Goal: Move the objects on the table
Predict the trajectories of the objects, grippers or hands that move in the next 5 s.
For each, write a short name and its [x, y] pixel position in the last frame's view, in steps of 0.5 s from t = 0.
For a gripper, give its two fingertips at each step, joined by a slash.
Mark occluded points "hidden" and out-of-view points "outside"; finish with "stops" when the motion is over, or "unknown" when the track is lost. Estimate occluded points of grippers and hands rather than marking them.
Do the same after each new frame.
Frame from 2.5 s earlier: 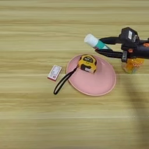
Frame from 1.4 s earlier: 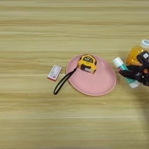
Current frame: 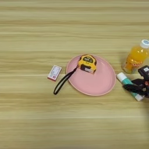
yellow and black tape measure: [87, 64] [87, 64] [87, 64] [87, 64] [87, 64] [87, 64] [87, 64] [87, 64] [85, 63] [74, 55] [64, 63]
black robot gripper: [123, 86]/[130, 82] [120, 77]/[132, 70] [110, 72]/[124, 59] [100, 61]/[115, 48] [91, 60]/[106, 48] [84, 61]/[99, 50] [80, 67]/[94, 55] [78, 68]/[89, 57] [77, 66]/[87, 56] [67, 59]/[76, 47] [57, 69]/[64, 54]

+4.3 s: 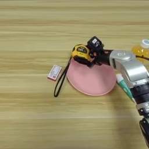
yellow and black tape measure: [81, 54] [65, 57] [63, 72] [61, 87] [60, 99] [61, 103] stops
pink plate: [91, 75] [91, 75] [91, 75] [91, 75] [91, 75] [91, 75] [91, 75] [91, 75] [91, 75] [89, 76] [87, 78]
black robot gripper: [73, 57]/[83, 47] [57, 62]/[65, 48] [57, 79]/[61, 63] [56, 96]/[57, 78] [57, 109]/[54, 88] [56, 113]/[53, 91] [51, 100]/[51, 75] [53, 77]/[58, 55] [62, 69]/[70, 50] [64, 76]/[72, 57] [67, 84]/[73, 65]

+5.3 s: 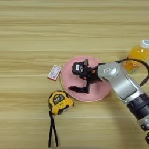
yellow and black tape measure: [61, 103] [58, 104] [56, 105] [54, 106] stops
pink plate: [86, 78] [83, 80] [81, 81] [79, 82] [79, 82] [80, 83] [81, 85] [82, 86] stops
small white and red box: [55, 73] [54, 73] [53, 73] [52, 73] [52, 73] [52, 73] [52, 73] [52, 73] [51, 69] [49, 61] [58, 57]
black robot gripper: [68, 88]/[74, 69] [62, 81]/[70, 63] [57, 74]/[65, 57] [51, 68]/[61, 52] [46, 69]/[57, 54] [43, 73]/[54, 58] [44, 79]/[55, 65] [46, 77]/[55, 66] [44, 73]/[53, 62] [42, 66]/[52, 54] [50, 62]/[60, 50]

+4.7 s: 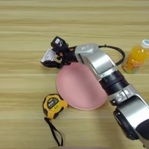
small white and red box: [48, 57] [64, 57] [77, 63] [87, 69] [86, 75] [86, 82] [85, 84] [85, 86] [84, 86] stops
black robot gripper: [41, 62]/[51, 51] [56, 63]/[66, 49] [70, 70]/[79, 55] [80, 76]/[89, 61] [80, 83]/[87, 67] [80, 89]/[85, 73] [83, 85]/[89, 67] [87, 77]/[94, 58] [91, 76]/[98, 57] [95, 83]/[101, 64] [95, 87]/[102, 68]

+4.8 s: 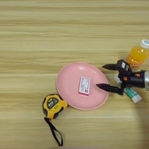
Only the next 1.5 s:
yellow and black tape measure: [54, 106] [53, 107] [52, 108] [47, 112]
pink plate: [83, 86] [81, 87] [80, 88] [76, 89]
small white and red box: [84, 86] [83, 87] [82, 88] [78, 90]
black robot gripper: [96, 85]/[102, 67] [95, 89]/[101, 70] [94, 94]/[100, 74] [91, 94]/[96, 75]

